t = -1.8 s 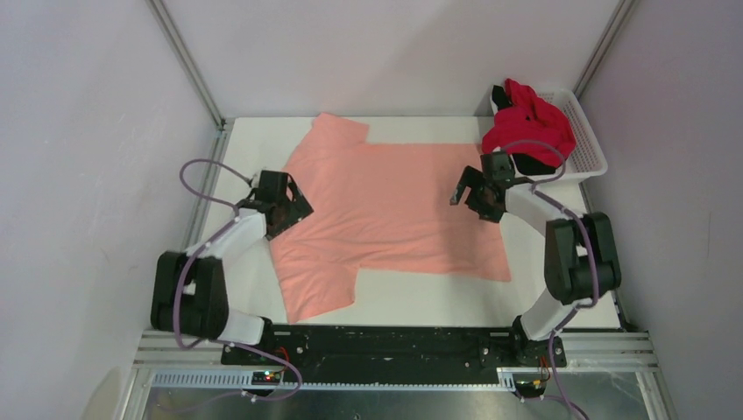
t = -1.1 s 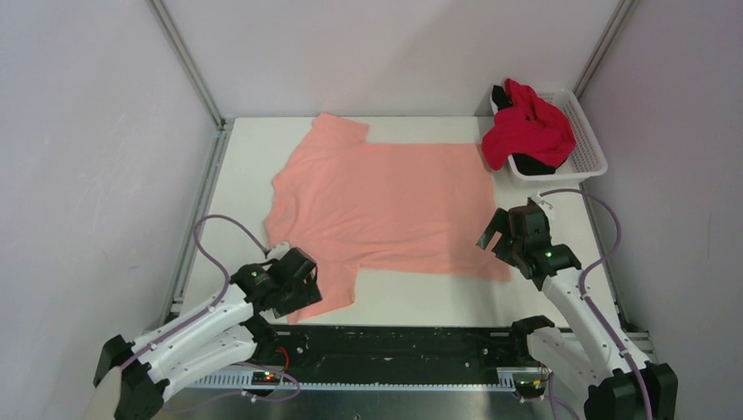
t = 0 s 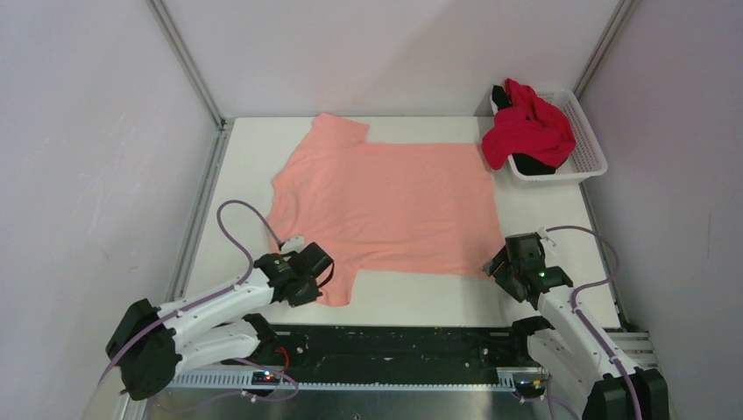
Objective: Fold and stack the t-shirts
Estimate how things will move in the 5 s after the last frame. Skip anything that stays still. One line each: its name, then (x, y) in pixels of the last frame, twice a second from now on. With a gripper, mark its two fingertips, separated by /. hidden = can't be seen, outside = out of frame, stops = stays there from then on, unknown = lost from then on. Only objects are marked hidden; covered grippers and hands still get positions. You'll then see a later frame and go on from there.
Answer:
salmon pink t-shirt: (377, 212) (377, 208) (382, 196) (381, 189) (380, 186) (380, 186) (380, 186) (380, 186) (384, 193) (382, 210) (378, 229)
robot's left gripper: (310, 298)/(310, 298) (315, 270)/(315, 270) (314, 226)/(314, 226) (314, 187)/(314, 187) (302, 170)/(328, 158) (306, 202)/(334, 191) (335, 175)/(360, 163) (323, 169)/(350, 159) (308, 224)/(334, 211) (294, 268)/(317, 249) (290, 285)/(310, 263)
robot's right gripper: (488, 272)/(507, 288) (498, 272)/(498, 272) (494, 233)/(494, 233) (493, 205)/(493, 205) (483, 180)/(498, 190) (450, 185)/(478, 196) (447, 196)/(476, 207) (442, 198)/(471, 207) (441, 213)/(469, 221) (438, 258)/(468, 266) (439, 283)/(469, 292)

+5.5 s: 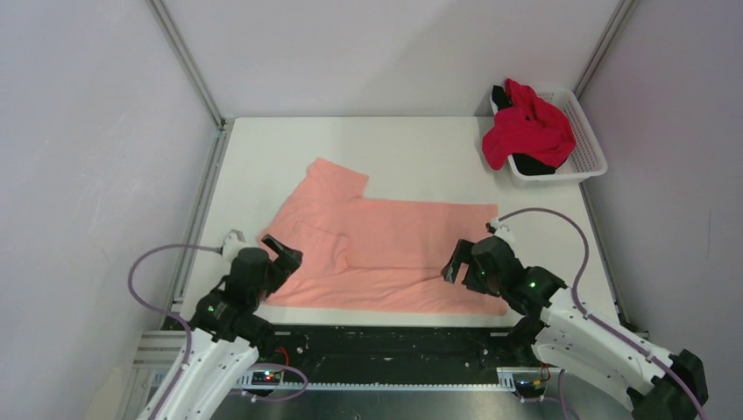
robot's left gripper: (277, 276)/(299, 254) (291, 161)/(319, 145) (308, 158)/(331, 145) (321, 162)/(342, 148) (332, 166)/(339, 163) (340, 166)/(340, 166) (339, 166)/(339, 166) (337, 171)/(337, 171) (336, 154)/(336, 154) (338, 147)/(338, 147) (343, 189)/(343, 189)
robot's right gripper: (444, 272)/(474, 281) (469, 221)/(495, 238) (464, 220)/(489, 235) (465, 219)/(490, 235) (465, 221)/(490, 237) (475, 199)/(504, 213) (476, 198)/(500, 206) (488, 211)/(498, 215) (492, 209)/(492, 209) (487, 195)/(487, 195) (486, 209)/(486, 209)

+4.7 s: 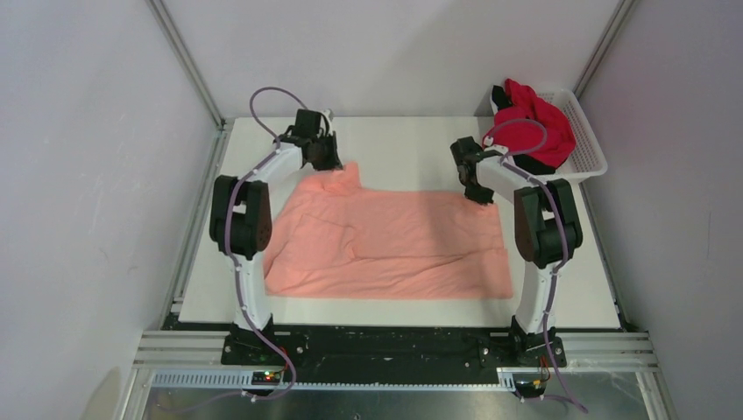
salmon pink t-shirt: (376, 239) (384, 249) (387, 259) (387, 259) (387, 260) (387, 260) (386, 260) (386, 258) (385, 256) (384, 251) (383, 236)
robot's left gripper: (342, 167)/(342, 167) (335, 206)/(335, 206) (316, 233)/(316, 233) (310, 250)/(310, 250) (298, 265)/(300, 264) (301, 278)/(329, 266) (317, 254)/(347, 244) (355, 279)/(381, 280) (323, 251)/(352, 244) (332, 199)/(354, 183) (380, 137)/(390, 117)
robot's right gripper: (486, 203)/(486, 203) (487, 218)/(487, 218) (495, 228)/(495, 228) (498, 232)/(498, 232) (499, 238)/(501, 239) (491, 242)/(524, 255) (435, 235)/(464, 241) (436, 234)/(465, 240) (438, 232)/(468, 239) (425, 250)/(454, 253) (371, 293)/(396, 282)

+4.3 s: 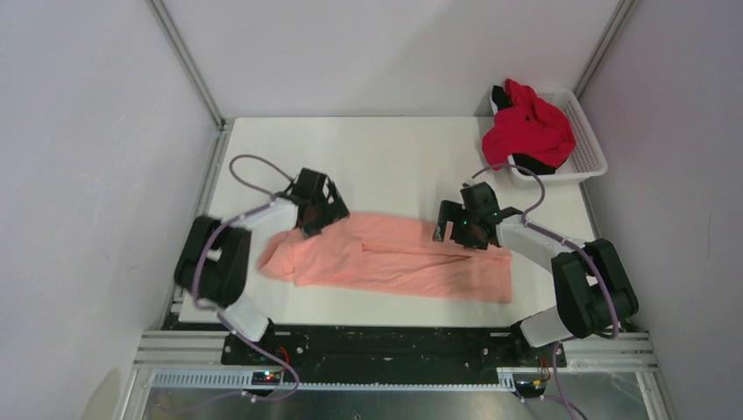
salmon pink t-shirt: (384, 255) (383, 240) (382, 226) (381, 212) (381, 212) (381, 212) (377, 198) (375, 184) (374, 178) stops
robot's left gripper: (320, 231)/(346, 216) (374, 140)/(387, 121) (383, 134)/(395, 116) (367, 213)/(393, 216) (347, 313)/(369, 315) (365, 310)/(365, 310) (364, 280)/(364, 280) (350, 220)/(350, 220) (345, 191)/(345, 191) (331, 193)/(350, 185) (328, 223)/(355, 214)
robot's right gripper: (434, 238)/(463, 244) (382, 296)/(407, 287) (379, 272)/(406, 262) (420, 285)/(448, 286) (425, 297)/(441, 298) (429, 300)/(431, 300) (421, 276)/(421, 276) (406, 210)/(406, 210) (401, 181)/(401, 181) (391, 172)/(406, 178) (406, 204)/(430, 213)

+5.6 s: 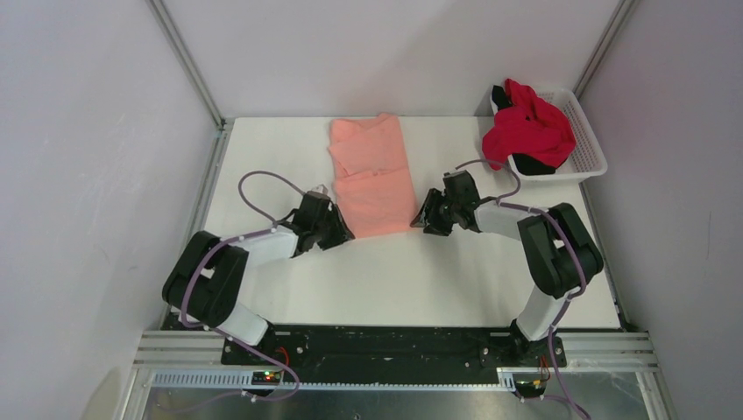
salmon pink t-shirt: (374, 178) (372, 181) (381, 226) (384, 232) (382, 219) (381, 210) (380, 205) stops
robot's left gripper: (343, 241)/(353, 236) (351, 236)/(351, 236) (351, 293)/(351, 293) (357, 291)/(357, 291) (341, 220)/(341, 220) (338, 179)/(338, 179) (346, 171)/(346, 171) (327, 169)/(351, 159) (360, 199)/(381, 190) (351, 217)/(372, 206) (329, 199)/(352, 190)
robot's right gripper: (412, 224)/(423, 230) (416, 227)/(416, 227) (422, 283)/(422, 283) (429, 289)/(429, 289) (428, 218)/(428, 218) (422, 182)/(422, 182) (421, 177)/(421, 177) (406, 159)/(428, 170) (383, 199)/(400, 210) (397, 209)/(413, 223) (415, 202)/(436, 213)

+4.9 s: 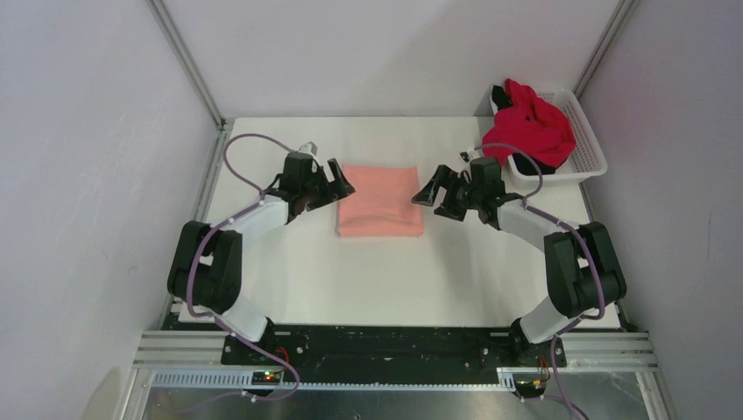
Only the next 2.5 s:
salmon pink t-shirt: (381, 202) (382, 200) (337, 178) (280, 149) (271, 147) (263, 146)
robot's left gripper: (329, 200)/(353, 190) (351, 198)/(351, 198) (309, 170)/(309, 170) (252, 143)/(252, 143) (217, 144)/(237, 133) (238, 124)/(265, 110)
robot's right gripper: (413, 200)/(434, 211) (430, 204)/(453, 216) (439, 203)/(462, 214) (449, 199)/(473, 211) (451, 202)/(476, 214) (452, 204)/(477, 215)

